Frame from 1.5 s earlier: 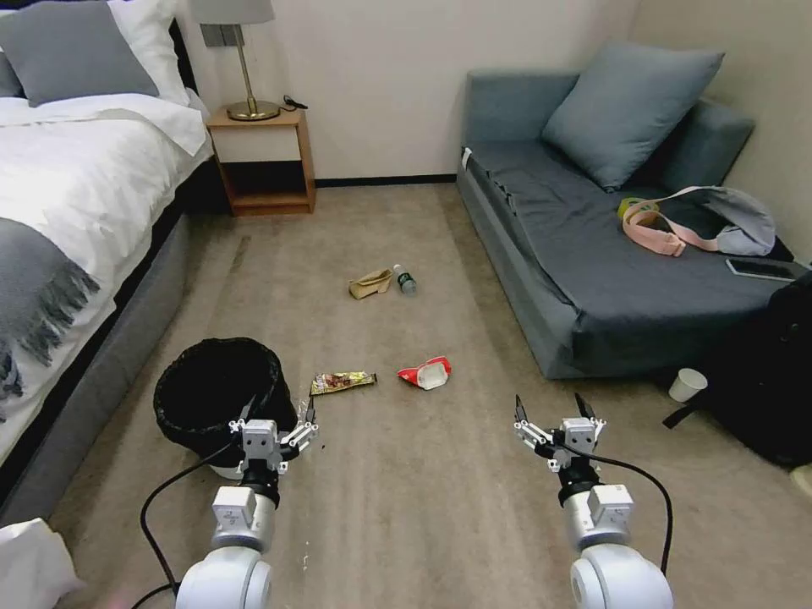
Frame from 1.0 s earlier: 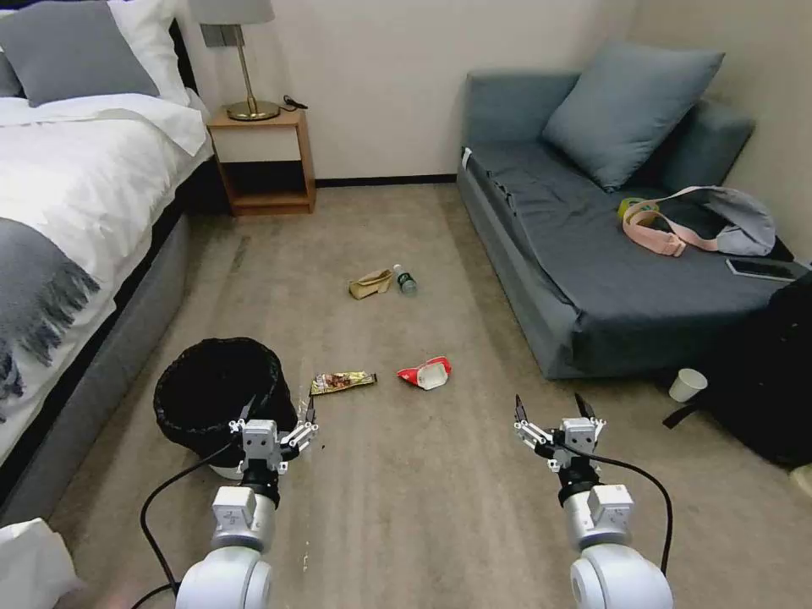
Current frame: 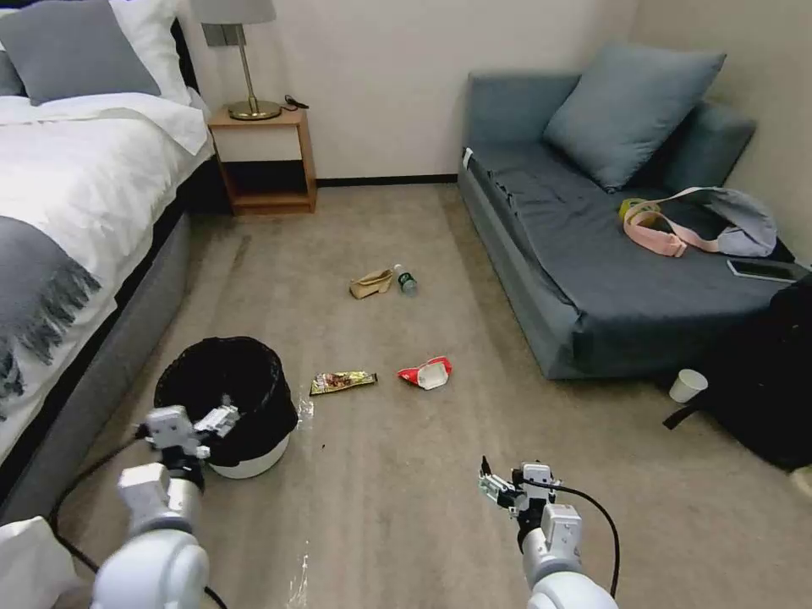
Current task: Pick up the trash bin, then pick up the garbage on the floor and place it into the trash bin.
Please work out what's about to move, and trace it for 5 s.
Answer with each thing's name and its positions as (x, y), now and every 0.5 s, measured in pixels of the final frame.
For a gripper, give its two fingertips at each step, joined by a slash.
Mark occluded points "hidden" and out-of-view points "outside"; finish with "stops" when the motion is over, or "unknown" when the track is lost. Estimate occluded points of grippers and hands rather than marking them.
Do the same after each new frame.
trash bin with black liner: (226, 406) (226, 406) (226, 406) (226, 406) (226, 406) (226, 406) (226, 406) (226, 406) (220, 405) (211, 402) (156, 395)
robot's left gripper: (162, 403)/(225, 391) (83, 373)/(149, 354) (77, 371)/(141, 350) (82, 372)/(140, 353) (80, 386)/(131, 369) (135, 380)/(180, 372) (122, 382)/(165, 376) (143, 388)/(182, 383) (146, 409)/(170, 405) (142, 398)/(149, 397) (90, 378)/(93, 377)
robot's right gripper: (539, 465)/(485, 461) (575, 415)/(518, 416) (562, 378)/(507, 387) (553, 379)/(499, 386) (555, 381)/(501, 388) (554, 381)/(501, 387) (540, 381)/(489, 387) (544, 384)/(492, 391) (541, 381)/(490, 387) (531, 386)/(481, 393) (515, 391)/(465, 396)

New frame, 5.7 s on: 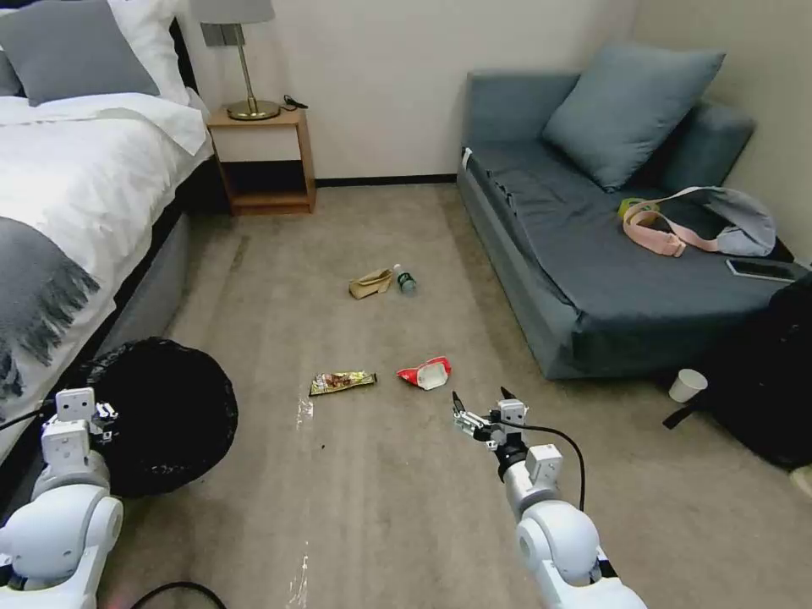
gold snack wrapper: (343, 382) (340, 393) (339, 405) (334, 428) (330, 453) (327, 486) (323, 512) (322, 516) stops
red and white wrapper: (426, 373) (426, 384) (428, 395) (427, 418) (428, 443) (429, 476) (430, 500) (431, 504) stops
plastic bottle with green label: (405, 280) (405, 287) (406, 293) (404, 306) (404, 319) (407, 337) (407, 351) stops
robot's left gripper: (88, 395)/(92, 395) (94, 396)/(97, 395) (94, 398)/(97, 398) (100, 402)/(103, 402) (98, 405)/(101, 405) (97, 408)/(100, 408) (94, 410)/(97, 410) (70, 410)/(74, 410) (65, 400)/(69, 399) (81, 401)/(85, 400) (77, 389)/(80, 388)
robot's right gripper: (503, 392)/(455, 396) (502, 393)/(454, 397) (494, 396)/(446, 402) (490, 396)/(442, 404) (474, 400)/(427, 412) (455, 405)/(410, 422) (409, 416)/(368, 442) (353, 470)/(321, 513) (335, 507)/(313, 558) (356, 431)/(335, 476) (340, 481)/(330, 534)

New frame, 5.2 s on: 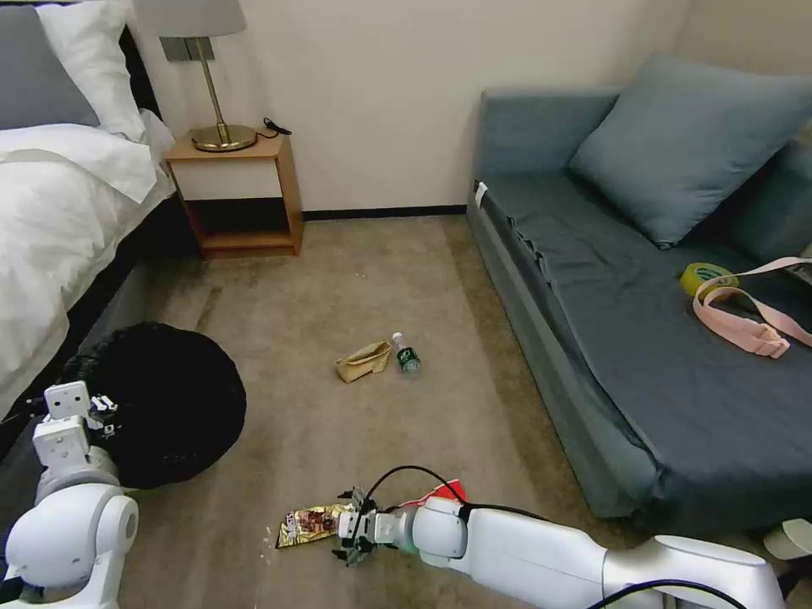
trash bin with black liner: (156, 405) (162, 412) (160, 415) (154, 419) (147, 422) (145, 417) (173, 398) (184, 397) (176, 402) (162, 411) (151, 422)
gold snack wrapper: (321, 523) (321, 523) (321, 523) (324, 499) (327, 476) (348, 325) (212, 319) (189, 362) (192, 406) (178, 427) (166, 442)
robot's left gripper: (84, 389)/(88, 389) (91, 397)/(95, 396) (89, 401)/(93, 400) (82, 404)/(85, 404) (75, 410)/(78, 409) (71, 404)/(74, 403) (106, 380)/(109, 379) (117, 382)/(120, 381) (111, 386)/(114, 385) (93, 398)/(97, 397) (71, 412)/(74, 411)
robot's right gripper: (342, 497)/(336, 551) (353, 495)/(350, 546) (357, 488)/(354, 530) (359, 494)/(358, 513) (360, 479)/(360, 480) (365, 337)/(365, 337) (220, 348)/(220, 348) (217, 405)/(217, 405) (231, 407)/(220, 421) (257, 365)/(225, 403) (394, 374)/(368, 408)

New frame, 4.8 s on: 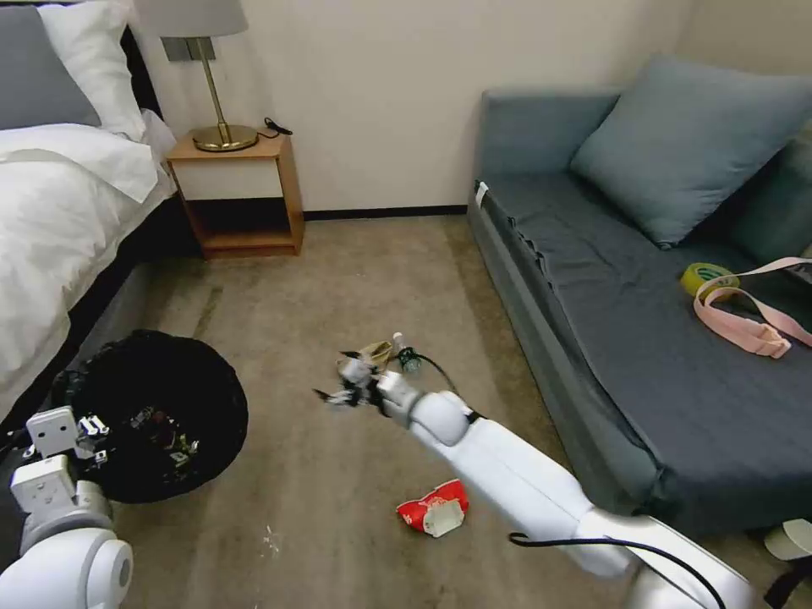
trash bin with black liner: (152, 416) (150, 430) (157, 431) (162, 430) (160, 429) (159, 430) (161, 429) (167, 429) (168, 431) (160, 438) (143, 447)
gold snack wrapper: (166, 436) (166, 450) (171, 452) (175, 450) (173, 450) (171, 450) (174, 450) (179, 450) (183, 450) hidden (124, 461)
red and white wrapper: (434, 509) (434, 509) (434, 509) (434, 509) (434, 502) (428, 487) (381, 417) (272, 388) (184, 411) (184, 442) (167, 473)
robot's left gripper: (75, 406)/(78, 405) (76, 418)/(79, 417) (87, 416)/(90, 416) (88, 416)/(91, 415) (97, 417)/(100, 416) (89, 416)/(92, 415) (83, 416)/(86, 415) (105, 418)/(108, 418) (102, 419)/(105, 418) (94, 425)/(97, 424) (75, 437)/(78, 436)
robot's right gripper: (342, 354)/(313, 391) (437, 400)/(413, 435) (456, 459)/(435, 502) (456, 481)/(440, 527) (453, 483)/(441, 517) (444, 489)/(440, 500) (405, 423)/(405, 424) (282, 367)/(282, 367) (191, 423)/(190, 423) (199, 408)/(187, 437) (263, 329)/(231, 372)

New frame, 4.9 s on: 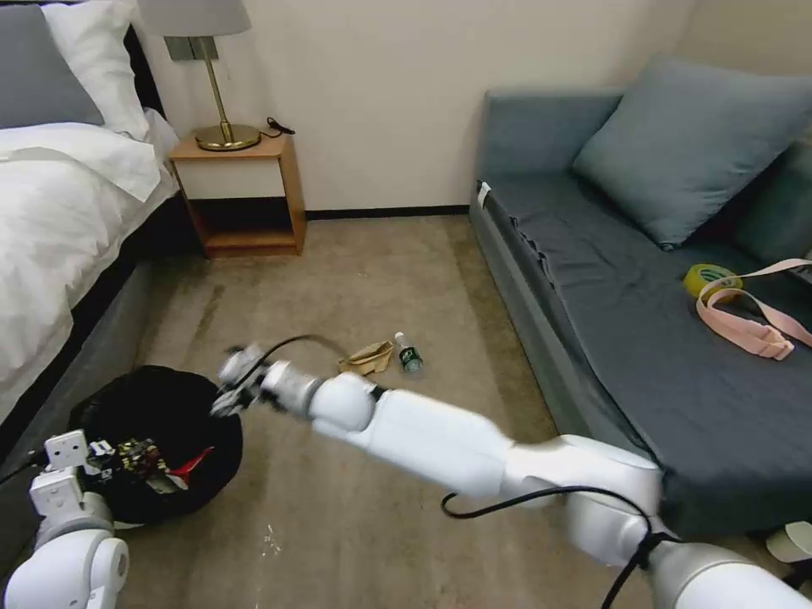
trash bin with black liner: (155, 445) (126, 448) (122, 446) (121, 445) (123, 445) stops
gold snack wrapper: (137, 459) (106, 461) (99, 459) (98, 458) (100, 457) stops
red and white wrapper: (179, 471) (151, 474) (146, 472) (145, 472) (147, 472) stops
plastic bottle with green label: (407, 357) hidden (407, 357) (407, 357) (407, 358) (407, 361) (406, 372) (407, 391) (408, 413) (410, 436) (411, 455)
robot's left gripper: (84, 435)/(87, 434) (53, 445)/(56, 444) (50, 438)/(53, 437) (45, 437)/(49, 436) (46, 438)/(49, 437) (55, 438)/(58, 437) stops
robot's right gripper: (237, 346)/(208, 391) (374, 314)/(337, 338) (414, 359)/(378, 372) (427, 377)/(391, 391) (425, 377)/(390, 393) (426, 375)/(391, 391) (425, 375)/(390, 392) (423, 375)/(389, 392) (422, 377)/(388, 394) (422, 378)/(388, 396) (425, 388)/(392, 408)

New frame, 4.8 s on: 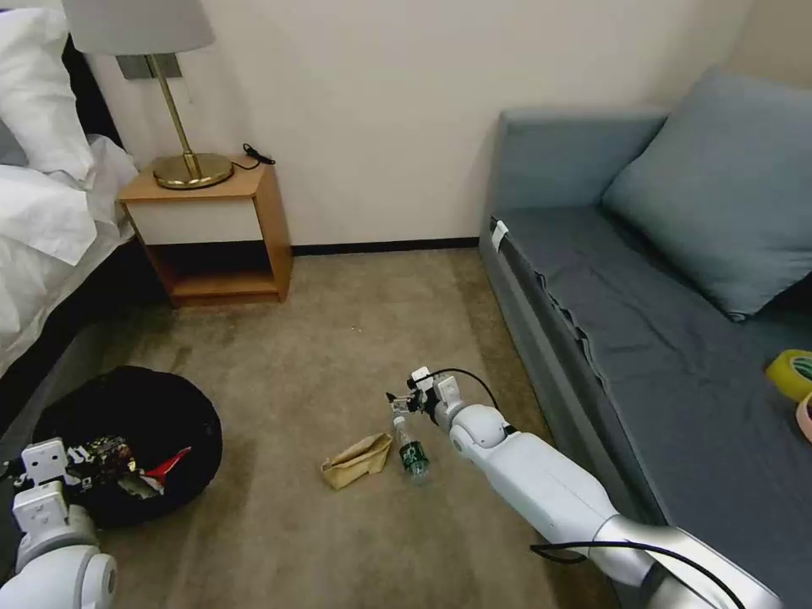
trash bin with black liner: (129, 447) (123, 448) (127, 450) (129, 451) (126, 450) (136, 444) (171, 436) (192, 431) (193, 433) (175, 431) (118, 444)
gold snack wrapper: (108, 457) (99, 458) (103, 460) (105, 459) (103, 457) (115, 451) (152, 439) (174, 434) (171, 435) hidden hidden
red and white wrapper: (155, 472) (147, 474) (151, 478) (154, 478) (151, 476) (161, 473) (195, 465) (215, 461) (212, 463) (193, 463) (141, 473)
plastic bottle with green label: (411, 452) (410, 461) (410, 463) (406, 462) (411, 435) (376, 366) (263, 360) (206, 392) (223, 403) hidden hidden
robot's left gripper: (59, 438)/(63, 437) (50, 439)/(54, 438) (55, 443)/(59, 442) (59, 445)/(63, 444) (55, 444)/(58, 443) (59, 439)/(63, 438) (113, 418)/(116, 417) (131, 419)/(134, 418) (128, 422)/(131, 421) (103, 424)/(106, 423) (41, 440)/(45, 439)
robot's right gripper: (422, 376)/(388, 394) (429, 411)/(397, 435) (419, 439)/(388, 465) (420, 455)/(395, 477) (417, 452)/(408, 460) (406, 362)/(399, 367) (238, 363)/(228, 370) (210, 406)/(200, 415) (245, 401)/(217, 427) (283, 384)/(243, 419) (348, 423)/(322, 460)

